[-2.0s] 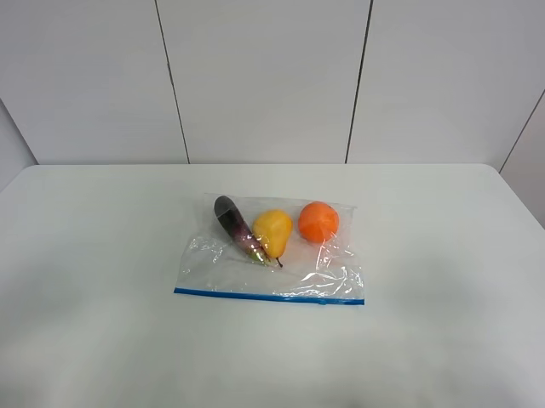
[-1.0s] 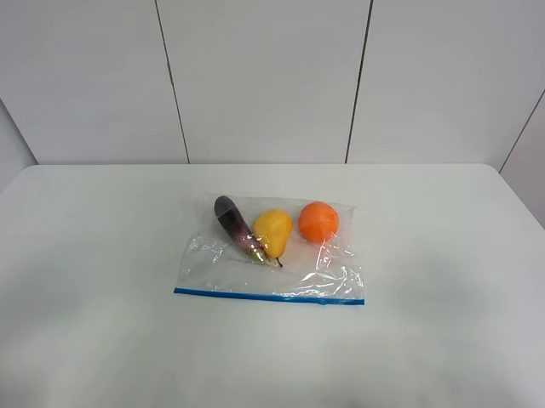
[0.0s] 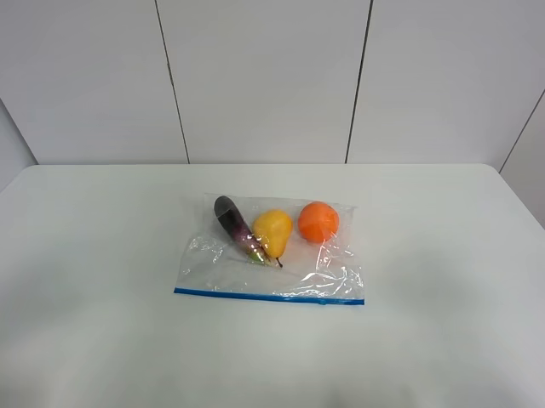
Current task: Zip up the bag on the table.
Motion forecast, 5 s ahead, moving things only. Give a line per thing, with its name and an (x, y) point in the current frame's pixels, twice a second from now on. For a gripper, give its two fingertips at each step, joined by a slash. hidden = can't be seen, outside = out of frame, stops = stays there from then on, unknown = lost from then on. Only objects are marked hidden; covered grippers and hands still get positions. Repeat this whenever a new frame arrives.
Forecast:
right gripper: outside (489, 252)/(489, 266) (448, 259)/(452, 269) (411, 268)/(458, 283) (380, 283)/(417, 298) (364, 297)/(397, 312) (349, 291)/(376, 308) (336, 289)/(357, 308) (333, 289)/(354, 308) (329, 289)/(350, 305) (330, 291)/(343, 302)

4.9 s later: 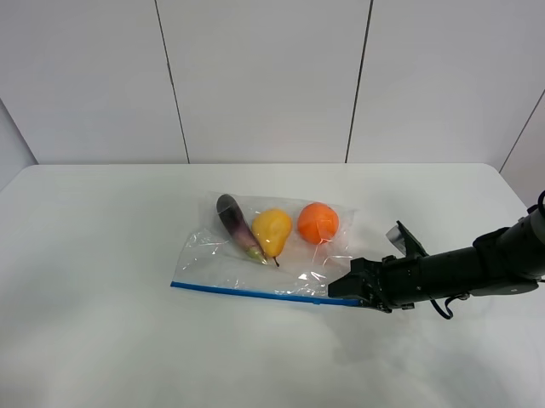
clear zip bag with blue zipper holding toy produce: (270, 248) (269, 247) (266, 243) (264, 234) (267, 223) (270, 212) (272, 202) stops
right gripper: (328, 291)/(346, 303) (334, 292)/(337, 298) (329, 286)/(331, 292) (320, 272)/(323, 279) (323, 250)/(326, 257) (327, 228)/(329, 235) (330, 210)/(332, 217) (330, 211)/(332, 219) stops

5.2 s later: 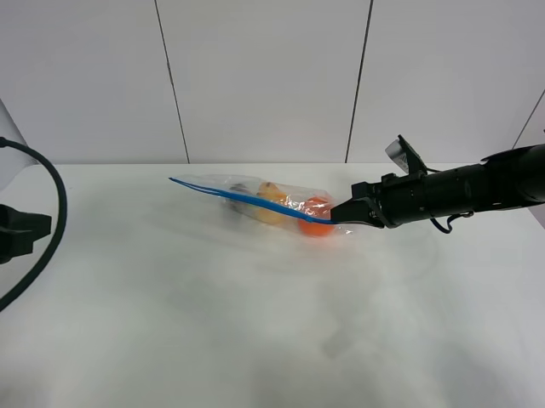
left gripper: (51, 218)/(50, 232) (74, 226)/(87, 246) (97, 234)/(124, 261) (112, 239)/(140, 274) (133, 220)/(160, 254) (181, 197)/(207, 227) (227, 197)/(248, 228) (269, 200)/(287, 232) (289, 212)/(302, 247) (301, 207)/(309, 239) (311, 209)/(316, 233)

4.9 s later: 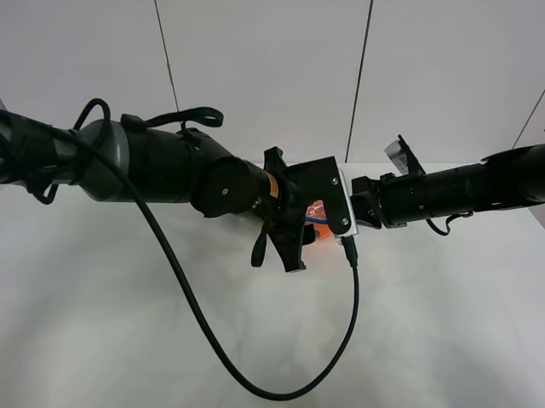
left gripper: (310, 207)/(315, 235) (313, 216)/(315, 228) (307, 216)/(308, 226) (305, 216)/(305, 223) (304, 215)/(304, 221) (299, 213)/(299, 219) (265, 197)/(265, 201) (238, 188)/(238, 192) (226, 184)/(226, 188) (216, 181)/(216, 186) (207, 179)/(207, 183)

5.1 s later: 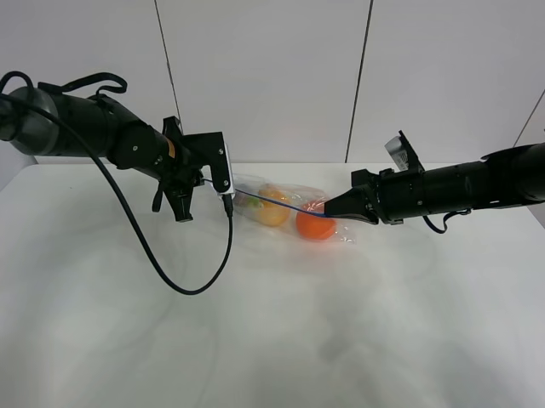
left gripper: (205, 178)/(205, 183) (196, 176)/(196, 180) (193, 174)/(195, 182) (187, 172)/(191, 185) (170, 171)/(169, 183) (154, 170)/(146, 182) (129, 173)/(118, 186) (115, 171)/(104, 185) (108, 161)/(99, 175) (84, 151)/(80, 166) (48, 145)/(51, 160)

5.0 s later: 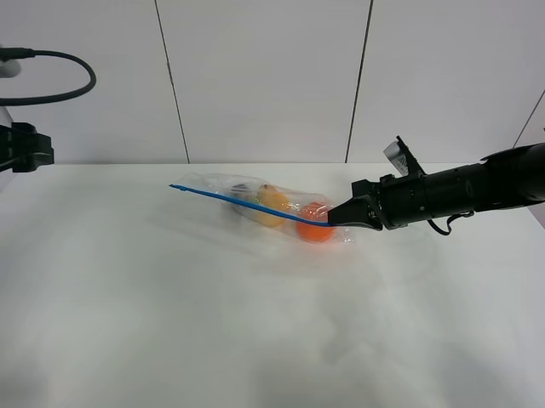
left gripper: (51, 143)/(54, 158) (16, 166)/(19, 176) outside outside outside outside outside outside outside outside outside
right gripper: (328, 216)/(330, 224) (328, 218)/(330, 226) (328, 218)/(330, 226) (328, 218)/(330, 226) (328, 218)/(330, 226) (328, 218)/(330, 227) (328, 218)/(330, 227) (328, 218)/(330, 227) (324, 216)/(341, 227) (337, 219)/(357, 227) (351, 222)/(371, 227)

